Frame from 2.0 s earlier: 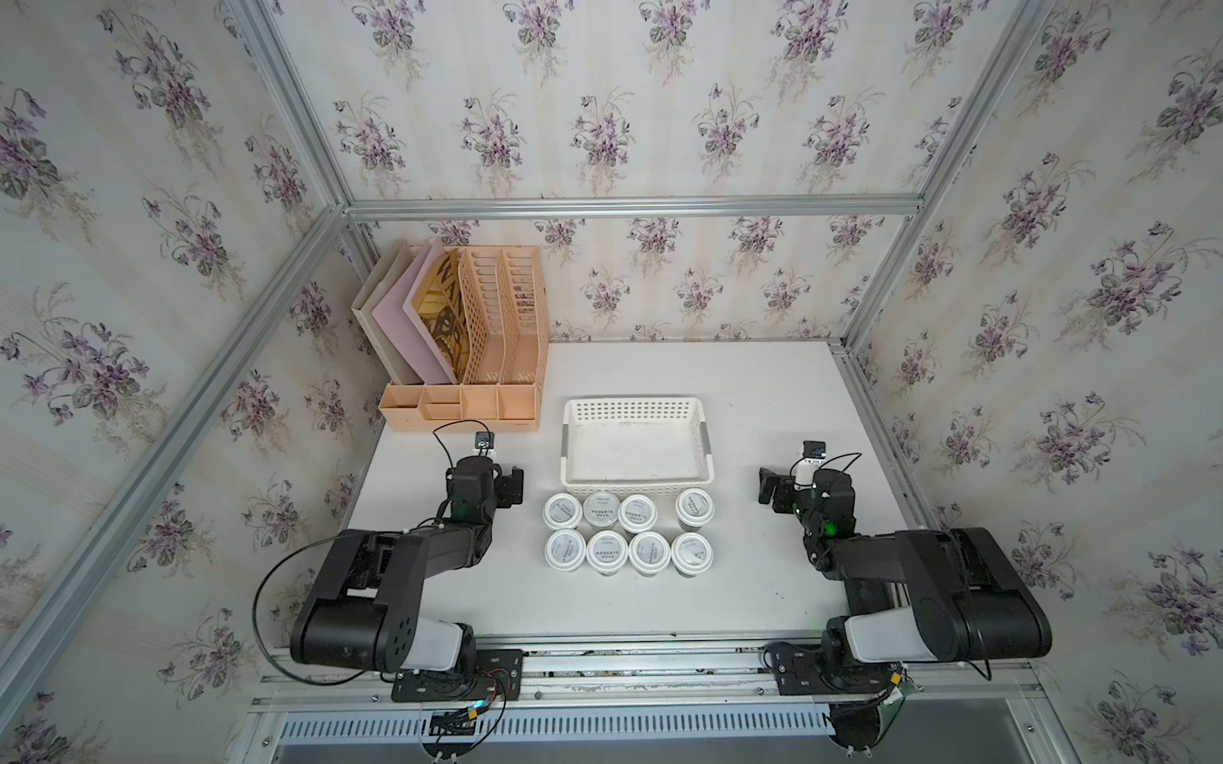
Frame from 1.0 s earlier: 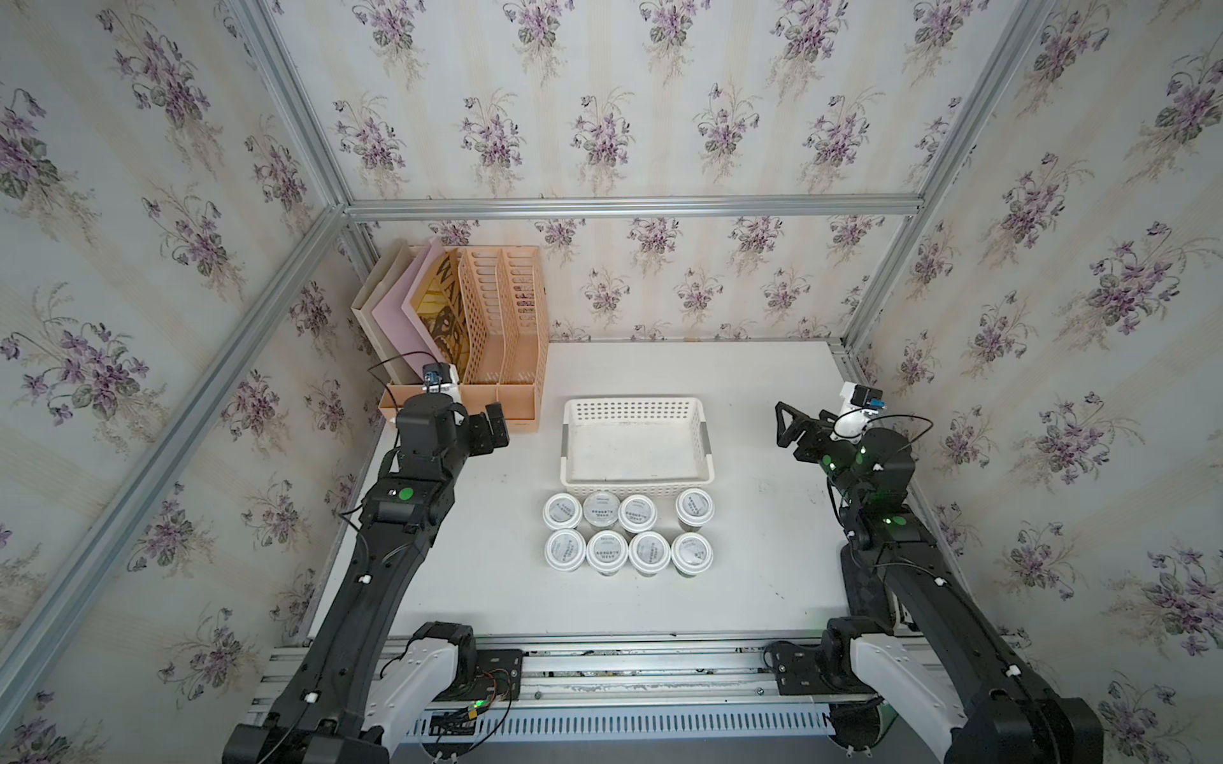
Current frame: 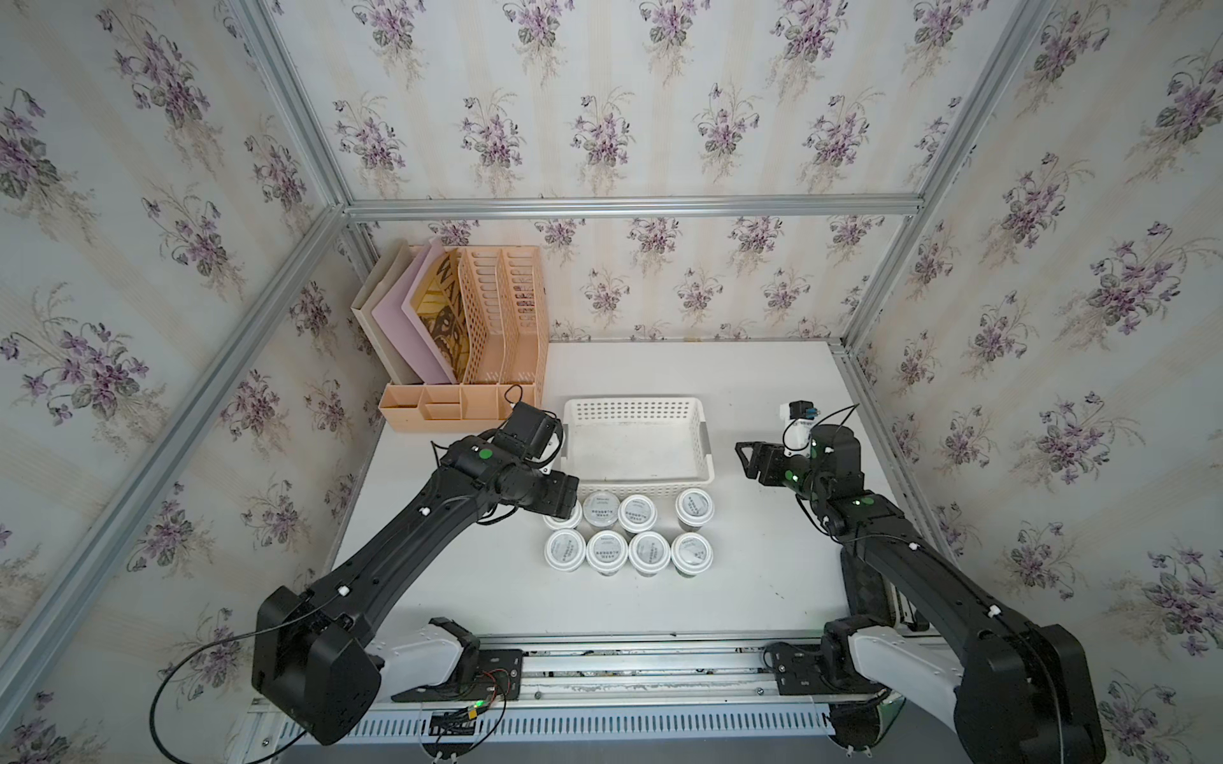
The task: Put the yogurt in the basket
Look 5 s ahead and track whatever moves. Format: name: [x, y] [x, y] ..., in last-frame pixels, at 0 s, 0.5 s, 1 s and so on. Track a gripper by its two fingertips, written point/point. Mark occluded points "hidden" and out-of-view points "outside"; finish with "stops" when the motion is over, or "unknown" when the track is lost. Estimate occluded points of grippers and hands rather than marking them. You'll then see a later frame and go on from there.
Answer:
white-lidded yogurt cup: [562, 512] [562, 512] [562, 512] [562, 512] [562, 512] [560, 512] [548, 512] [539, 491] [531, 456] [548, 415] [584, 405]
robot's left gripper: [533, 494]/[574, 502] [546, 496]/[584, 506] [540, 506]/[578, 516] [544, 510]/[581, 520] [545, 508]/[580, 518] [545, 509]/[577, 518] [534, 509]/[565, 517] [519, 491]/[551, 498] [509, 451]/[542, 456] [531, 407]/[563, 412] [565, 396]/[595, 401]

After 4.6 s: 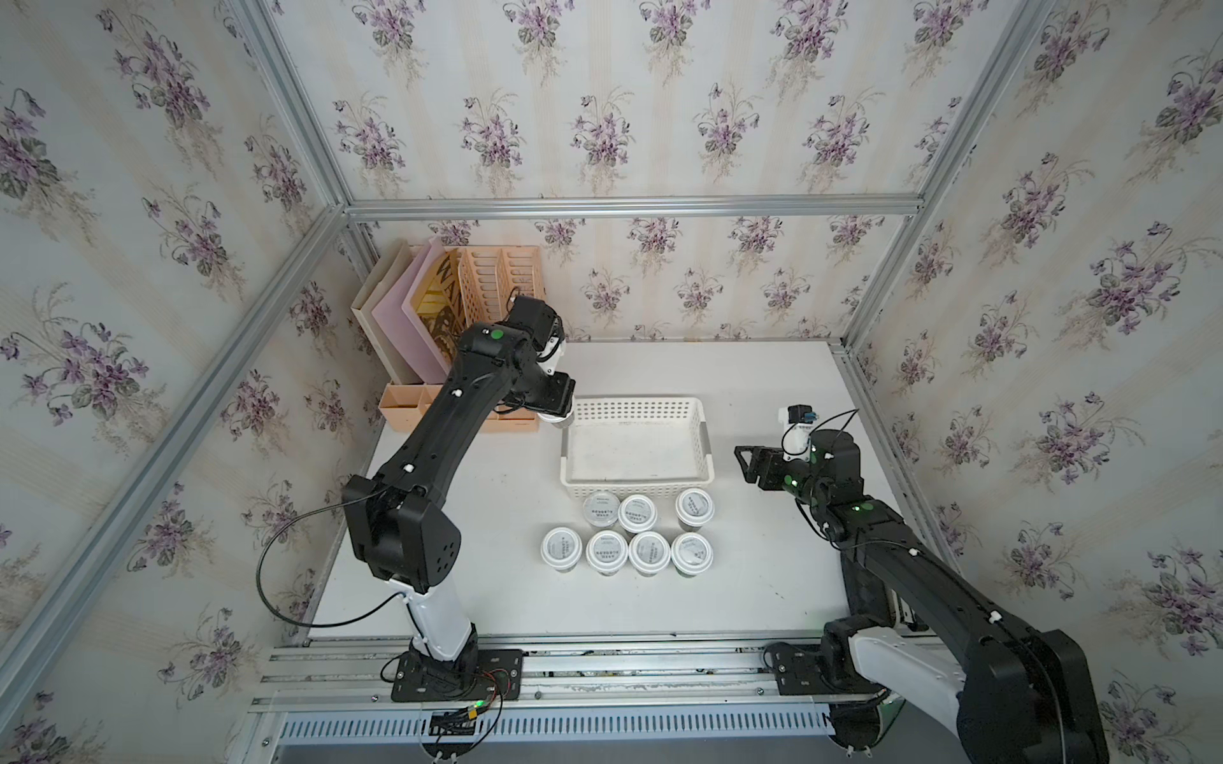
white-lidded yogurt cup: [552, 407] [587, 407] [587, 422] [587, 431] stops
robot's left gripper: [538, 403]/[570, 409] [569, 396]/[599, 401] [572, 412]/[600, 417] [571, 419]/[601, 425] [573, 420]/[602, 427] [579, 402]/[615, 413] [556, 442]/[592, 457] [533, 484]/[576, 501] [533, 505]/[582, 524] [532, 529]/[578, 548] [538, 536]/[577, 552]

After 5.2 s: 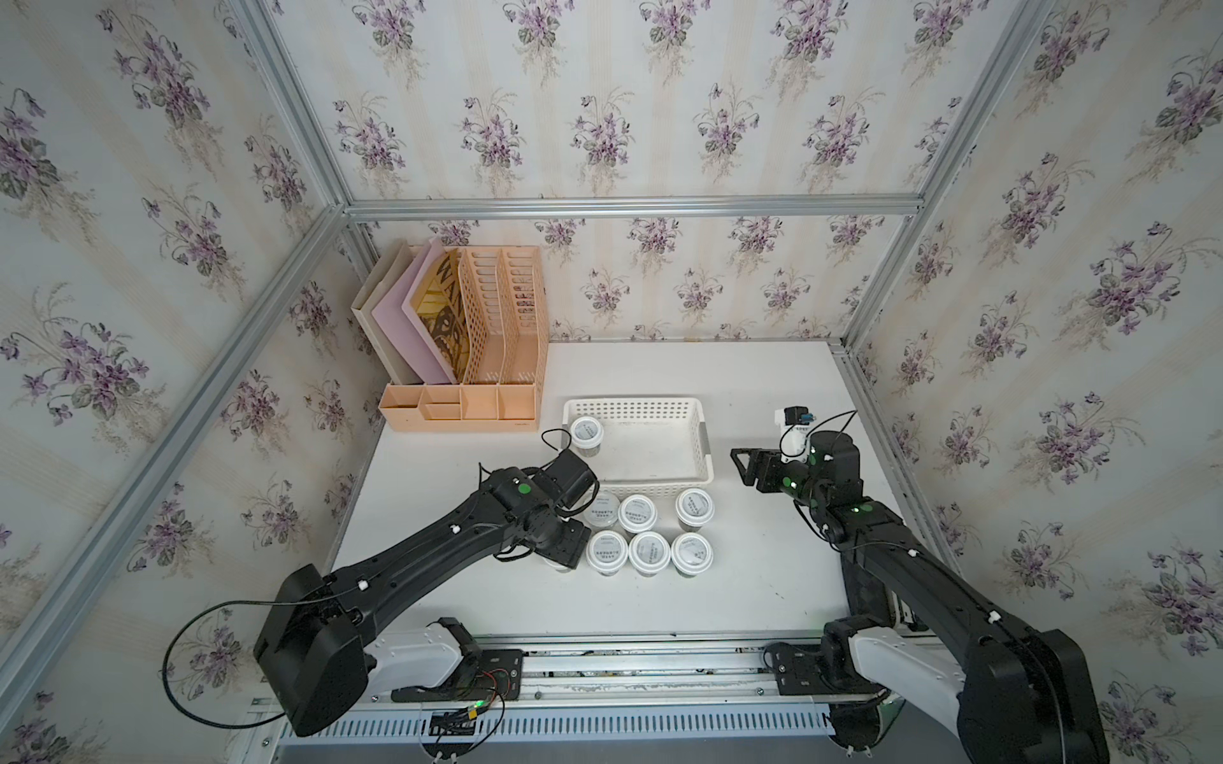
white-lidded yogurt cup: [560, 550] [560, 550] [560, 550] [560, 550] [560, 548] [559, 535] [558, 523] [563, 498] [577, 470] [585, 457] [586, 458]
robot's left gripper: [540, 538]/[577, 553] [540, 542]/[577, 557] [543, 543]/[577, 556] [542, 542]/[579, 556] [544, 543]/[577, 556] [544, 536]/[578, 549] [540, 514]/[575, 528] [544, 483]/[579, 498] [560, 455]/[595, 470] [571, 443]/[604, 456] [575, 443]/[607, 456]

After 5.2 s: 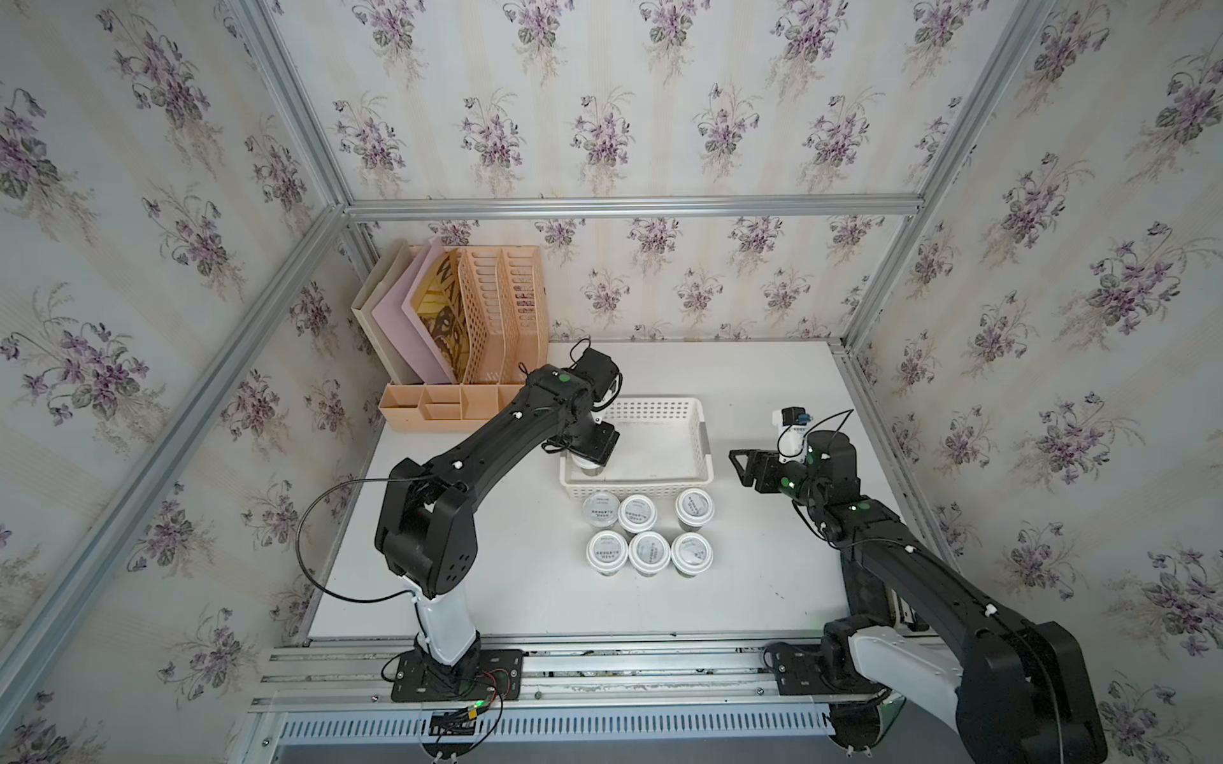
robot's left gripper: [574, 445]/[605, 457] [573, 448]/[604, 460] [571, 454]/[602, 466] [572, 458]/[602, 470] [568, 456]/[603, 469] [568, 440]/[605, 454] [557, 444]/[601, 460] [556, 448]/[600, 464] [557, 445]/[602, 462] [568, 480]/[606, 497] [578, 497]/[615, 514]

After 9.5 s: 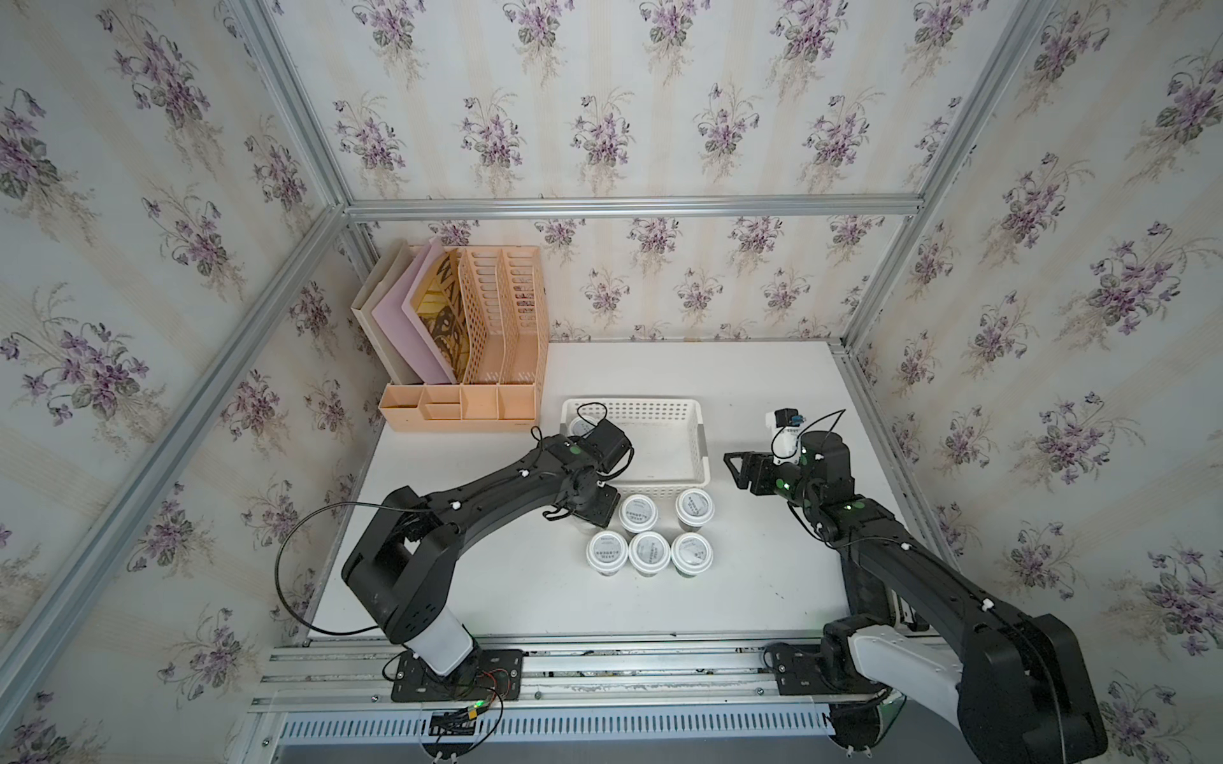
clear-lidded yogurt cup: [594, 514] [591, 511] [589, 506] [597, 487] [611, 456] [622, 432] [620, 431] stops
robot's left gripper: [575, 503]/[605, 516] [572, 498]/[602, 511] [570, 492]/[601, 506] [578, 472]/[609, 487] [599, 436]/[629, 452] [610, 413]/[638, 426] [607, 415]/[634, 427] [605, 422]/[631, 434] [605, 422]/[631, 434] [607, 420]/[633, 431] [602, 412]/[630, 424]

